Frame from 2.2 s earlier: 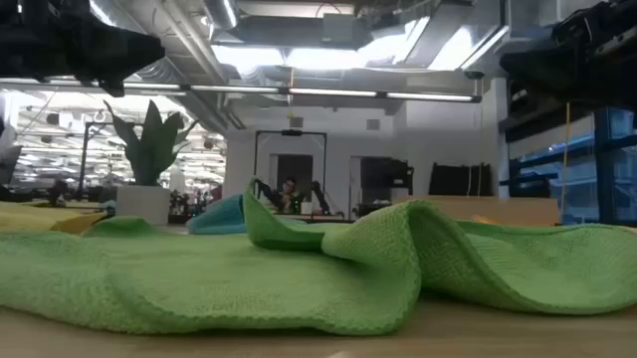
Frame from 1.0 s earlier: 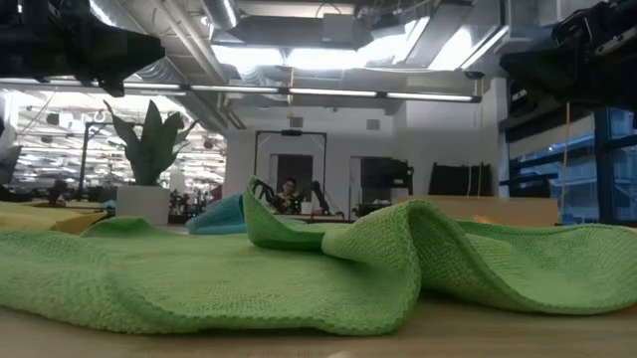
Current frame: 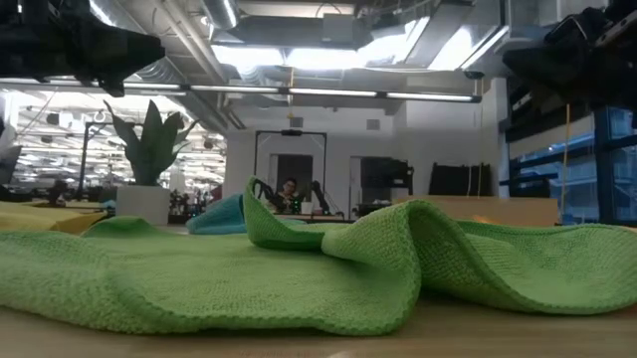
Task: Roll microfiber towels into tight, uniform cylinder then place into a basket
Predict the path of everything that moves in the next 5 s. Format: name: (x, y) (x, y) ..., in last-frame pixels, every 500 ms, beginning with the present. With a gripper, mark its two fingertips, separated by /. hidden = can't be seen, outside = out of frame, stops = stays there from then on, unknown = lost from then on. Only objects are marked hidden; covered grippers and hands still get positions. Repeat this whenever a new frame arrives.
robot's left gripper: (166, 52)/(162, 45) (162, 24)/(159, 15) outside outside outside outside (58, 99)/(42, 77) (17, 215)/outside (16, 210)/outside (47, 214)/(29, 203) (30, 250)/(10, 241)
robot's right gripper: (502, 58)/(501, 59) (493, 58)/(492, 59) (497, 12)/(496, 13) (500, 12)/(500, 13) outside (583, 4)/(583, 4) outside stops

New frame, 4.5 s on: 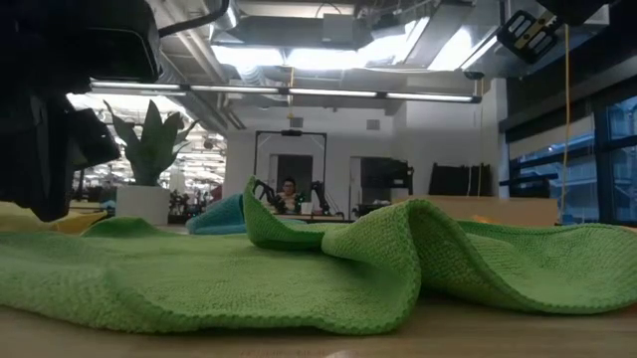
green microfiber towel: (318, 265) (318, 265) (318, 265) (318, 265) (309, 258) (293, 236) (283, 217) (281, 219) (281, 219) (283, 218) (278, 182)
robot's left gripper: (47, 214)/(29, 203) (30, 250)/(10, 241) (41, 251)/(23, 243) (14, 248)/(13, 248) outside (70, 63)/(70, 63) (86, 39)/(86, 39) (87, 44)/(87, 44) (89, 45)/(89, 45) (90, 45)/(90, 45) (97, 11)/(97, 11)
robot's right gripper: outside outside outside outside outside (585, 21)/(563, 57) (599, 77)/(591, 118) (571, 182)/(577, 217) (578, 219)/(587, 252) (617, 221)/(618, 225) (556, 83)/(556, 83)

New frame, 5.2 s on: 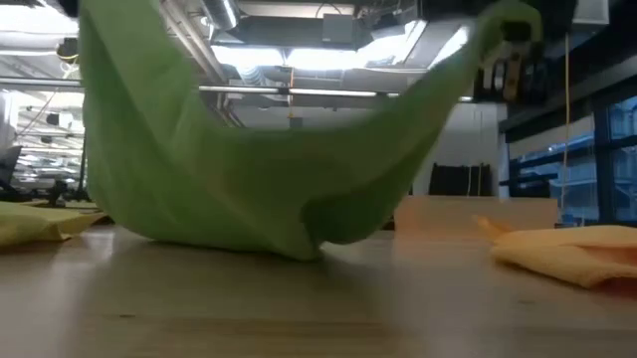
green microfiber towel: (274, 159) (279, 99) (298, 79) (309, 101) (310, 136) (309, 152) (301, 162) (287, 166) (280, 196) (283, 213) (300, 234)
robot's left gripper: outside outside outside outside (219, 30)/(219, 30) (195, 28)/(195, 28) (118, 29)/(118, 29) (64, 60)/(64, 60) outside outside outside
robot's right gripper: (510, 16)/(510, 17) (436, 8)/(436, 8) outside (426, 16)/(426, 16) (427, 42)/(427, 42) (476, 88)/(476, 88) (553, 100)/(553, 100) (576, 98)/(576, 98) (611, 149)/(611, 149) outside outside

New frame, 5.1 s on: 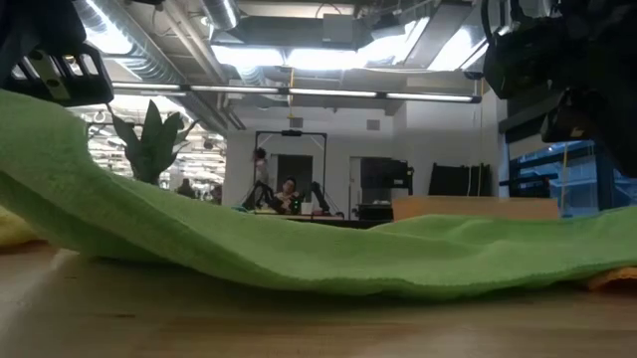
green microfiber towel: (304, 239) (328, 235) (359, 226) (397, 220) (428, 217) (453, 215) (466, 223) (466, 229) (466, 244) stops
robot's left gripper: outside (119, 96)/(119, 96) (302, 105)/(302, 105) (378, 90)/(378, 90) (423, 85)/(423, 85) (527, 73)/(527, 73) (565, 87)/(565, 87) (560, 95)/(562, 92) (545, 74)/(555, 60) (394, 75)/(400, 66) outside
robot's right gripper: outside (613, 102)/(597, 125) (584, 64)/(574, 87) (576, 50)/(567, 74) (568, 27)/(560, 52) (558, 18)/(551, 43) (562, 6)/(554, 33) (563, 3)/(555, 30) (564, 3)/(554, 30) (537, 21)/(527, 44) (422, 61)/(420, 87)

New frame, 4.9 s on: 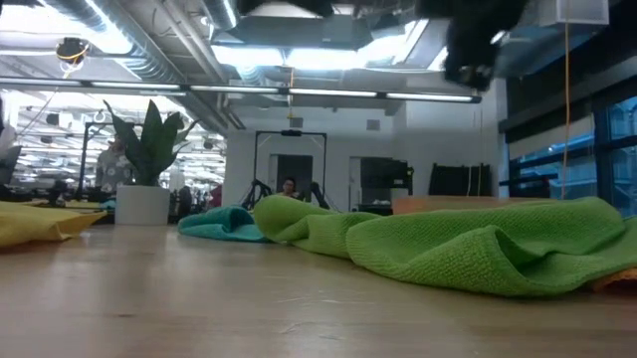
robot's left gripper: (330, 11)/outside outside stops
robot's right gripper: (446, 40)/(441, 67) (397, 182)/(405, 197) (384, 209)/(393, 224) (385, 221)/(393, 236) (383, 223)/(392, 239) (374, 226)/(380, 236) (376, 224)/(376, 225) (408, 213)/(408, 213) (420, 198)/(420, 198) (418, 194)/(421, 198) (447, 123)/(446, 137)

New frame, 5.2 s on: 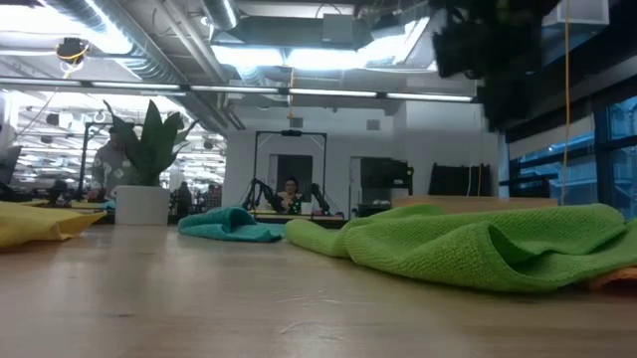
green microfiber towel: (475, 244) (475, 244) (475, 244) (479, 243) (483, 243) (488, 242) stops
robot's left gripper: outside outside outside outside outside outside outside outside outside outside (387, 48)/(395, 32)
robot's right gripper: (496, 115)/(498, 131) (577, 164)/(583, 183) (588, 193)/(593, 215) (603, 185)/(606, 205) (635, 196)/(635, 197) outside (618, 160)/(616, 184) (622, 150)/(627, 179) (550, 55)/(548, 87) outside outside

